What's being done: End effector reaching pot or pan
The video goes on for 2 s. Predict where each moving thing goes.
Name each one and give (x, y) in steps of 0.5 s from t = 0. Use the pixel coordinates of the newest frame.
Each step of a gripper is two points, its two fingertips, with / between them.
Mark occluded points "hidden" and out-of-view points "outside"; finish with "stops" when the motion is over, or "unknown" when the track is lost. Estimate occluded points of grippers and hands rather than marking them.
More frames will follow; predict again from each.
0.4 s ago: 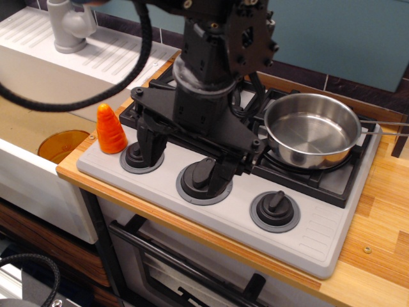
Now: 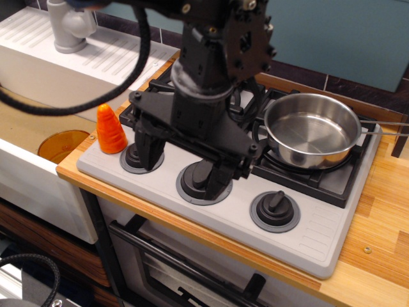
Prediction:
black robot gripper: (148, 170)/(208, 200) (201, 149)/(260, 173) (238, 120)/(297, 141) (260, 101)/(316, 121) (256, 100)/(309, 118)

